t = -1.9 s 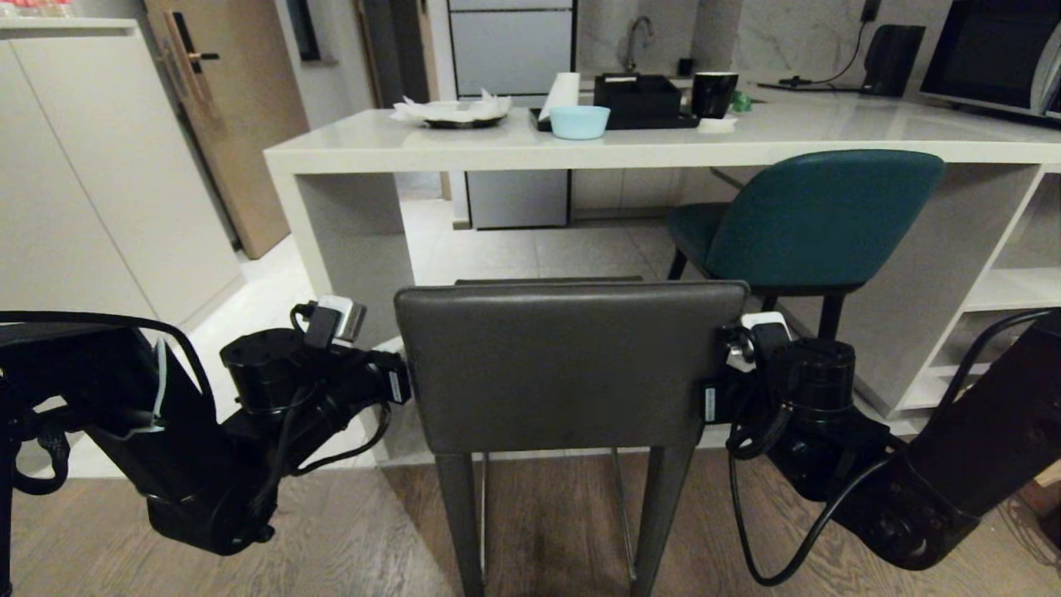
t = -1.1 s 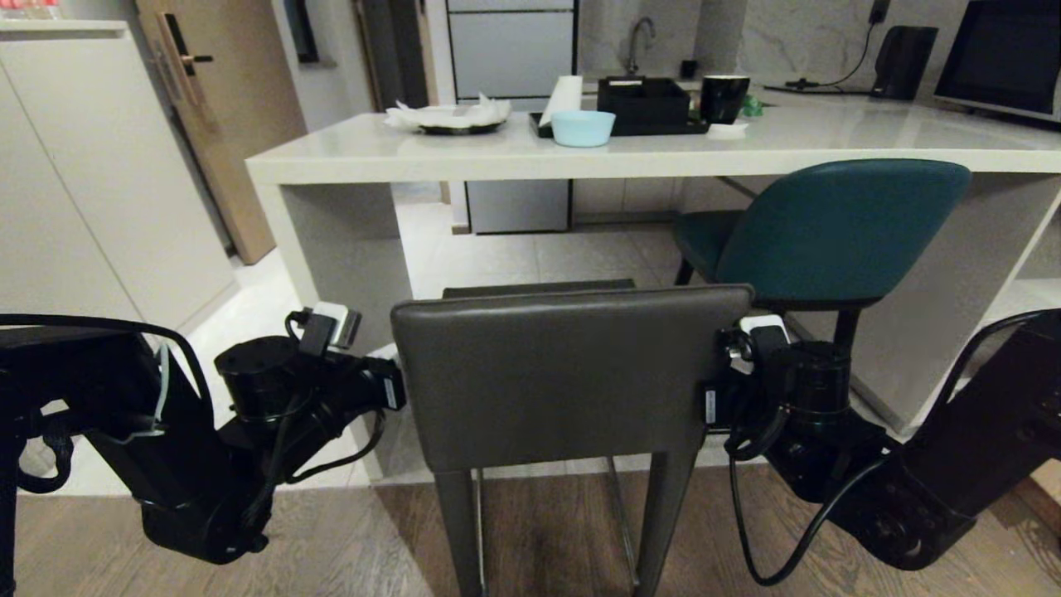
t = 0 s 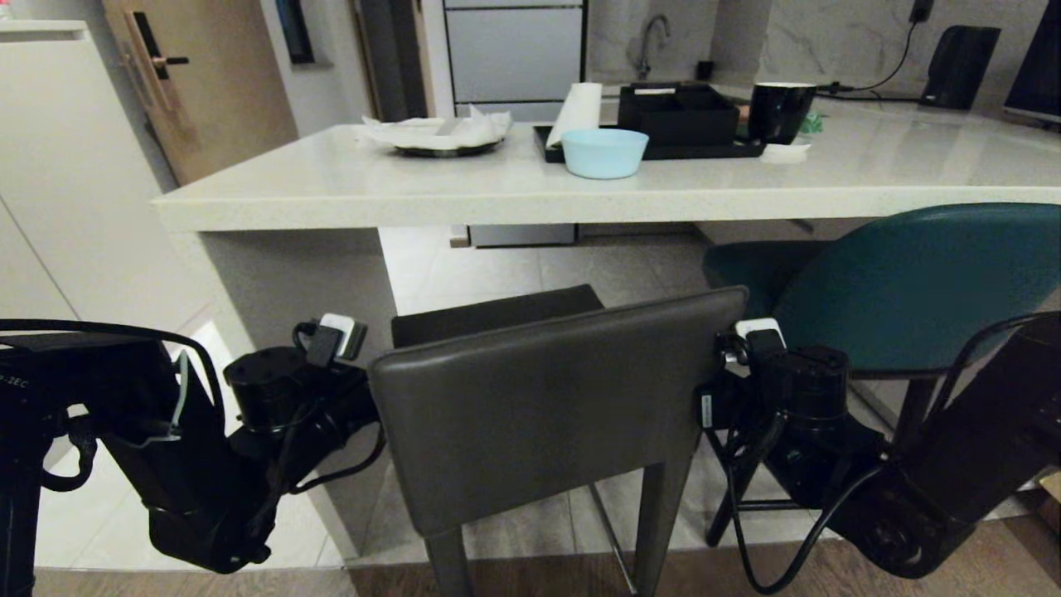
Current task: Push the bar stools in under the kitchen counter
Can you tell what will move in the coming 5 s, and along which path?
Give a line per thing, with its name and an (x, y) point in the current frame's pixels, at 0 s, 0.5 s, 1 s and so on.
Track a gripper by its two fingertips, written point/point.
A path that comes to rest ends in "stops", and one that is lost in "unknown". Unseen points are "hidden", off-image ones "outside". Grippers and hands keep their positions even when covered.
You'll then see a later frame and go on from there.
grey leather bar stool: (555, 434) (553, 447) (547, 458) (542, 448) (540, 443) (533, 414) (529, 401) (550, 395) stops
left gripper: (414, 353)/(419, 362) (362, 389)/(367, 398) (327, 405)/(332, 413) (323, 411)/(327, 419) (326, 421)/(331, 429) (327, 420)/(332, 428) (369, 409)/(374, 419) (457, 378)/(462, 388) (445, 423)/(452, 435) (475, 428)/(483, 439) (470, 419)/(477, 429)
right gripper: (691, 368)/(688, 376) (698, 374)/(694, 383) (700, 385)/(696, 393) (708, 389)/(704, 397) (711, 391)/(708, 399) (711, 394)/(708, 403) stops

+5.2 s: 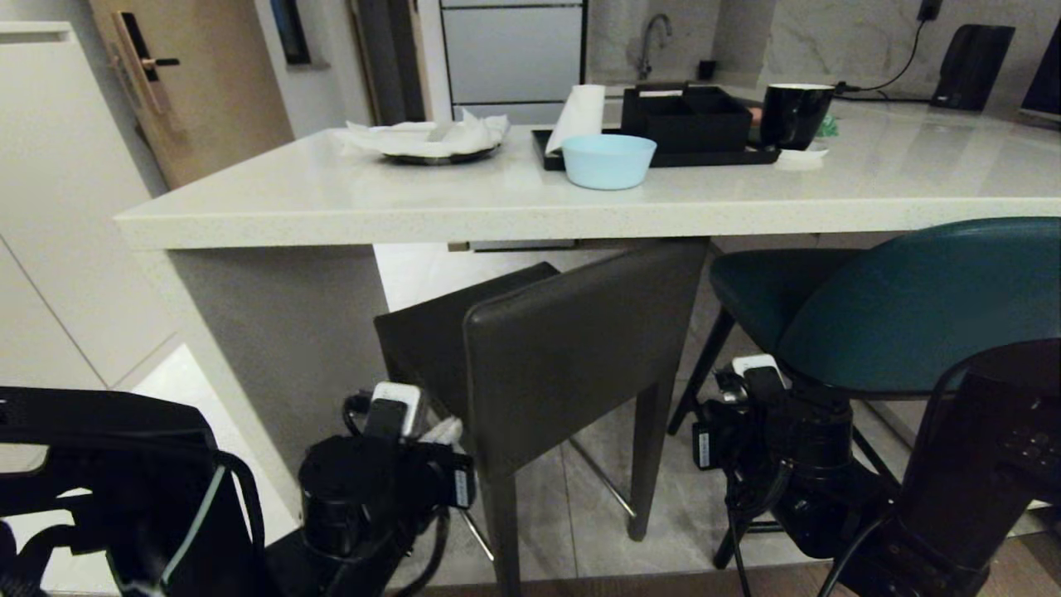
grey leather bar stool: (550, 395) (550, 395) (550, 395) (545, 392) (533, 387) (520, 384) (513, 385) (512, 386) (512, 386) (512, 386) (487, 396)
left gripper: (456, 418)/(462, 428) (458, 445)/(465, 456) (481, 431)/(488, 441) (497, 388)/(505, 397) (471, 382)/(478, 391) (429, 394)/(434, 402) (391, 401)/(396, 410) (369, 393)/(375, 401) (352, 379)/(358, 387) (334, 366)/(341, 372) (322, 349)/(328, 356)
right gripper: (705, 401)/(701, 410) (704, 402)/(700, 411) (704, 403)/(700, 411) (704, 403)/(700, 412) (702, 404)/(699, 413) (704, 399)/(701, 408) (723, 361)/(719, 369) (712, 331)/(709, 339) (677, 316)/(674, 323) (642, 301)/(639, 308) (625, 311)/(622, 318)

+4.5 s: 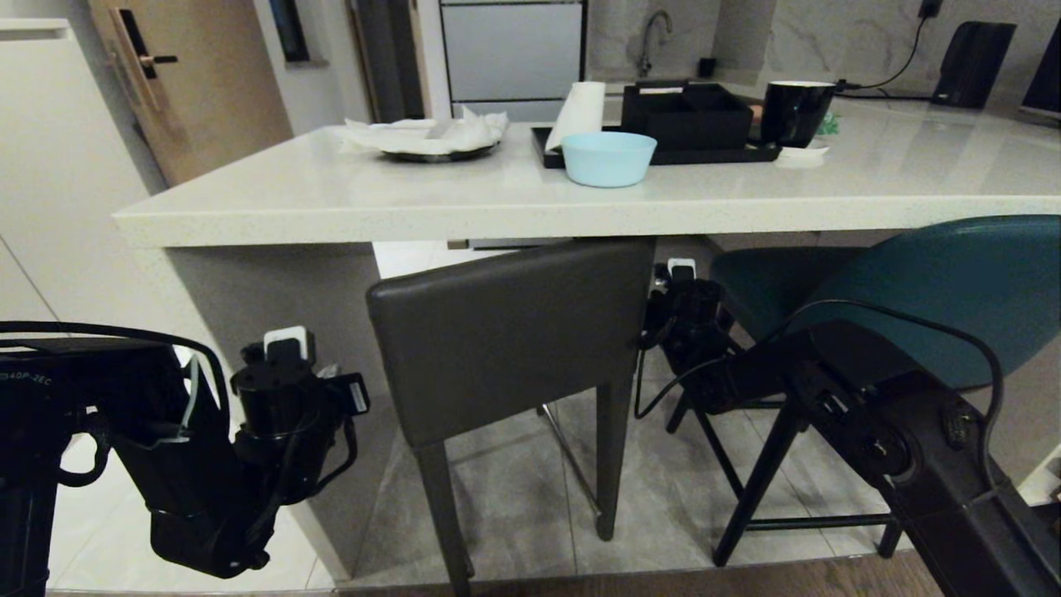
grey leather bar stool: (512, 386) (486, 397) (459, 408) (461, 409) (480, 408) (484, 408) (481, 409) stops
left gripper: (333, 365)/(340, 371) (321, 348)/(327, 355) (308, 332)/(315, 338) (315, 327)/(321, 334) (332, 327)/(339, 333) (336, 325)/(343, 332) (308, 337)/(314, 345) (264, 356)/(271, 364) (187, 362)/(194, 371) (50, 338)/(58, 348) outside
right gripper: (640, 300)/(637, 307) (624, 312)/(621, 318) (608, 323)/(605, 330) (615, 330)/(611, 336) (630, 324)/(626, 331) (636, 323)/(633, 330) (670, 334)/(666, 342) (717, 351)/(713, 359) (751, 363)/(748, 371) outside outside

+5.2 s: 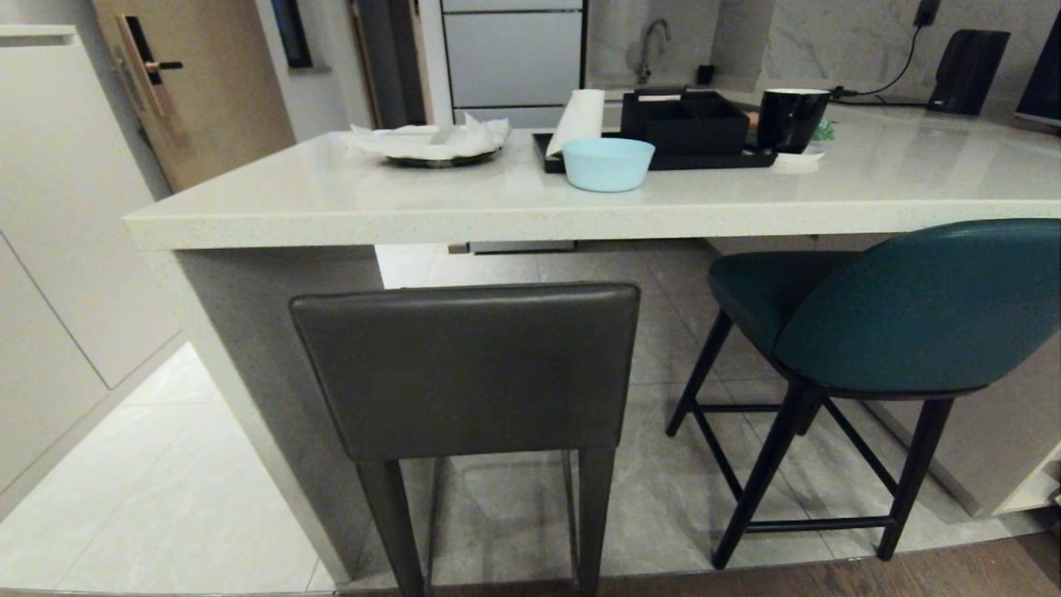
grey leather bar stool: (474, 413) (474, 413) (474, 413) (474, 413) (474, 413) (474, 413) (474, 413) (474, 418) (479, 440) (483, 457) (458, 461)

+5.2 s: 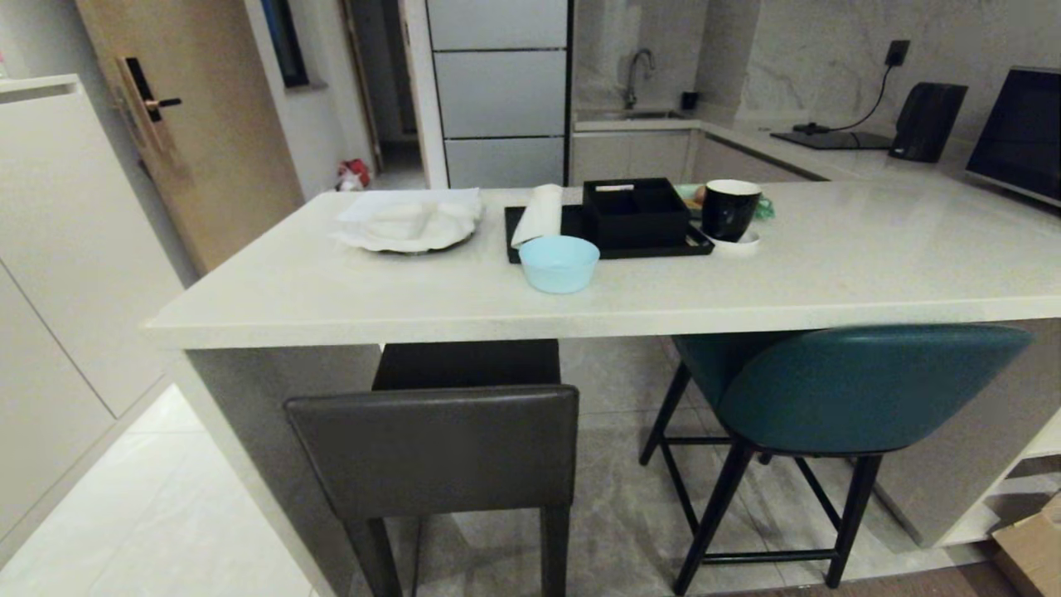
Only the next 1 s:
grey leather bar stool: (443, 461) (413, 460) (384, 459)

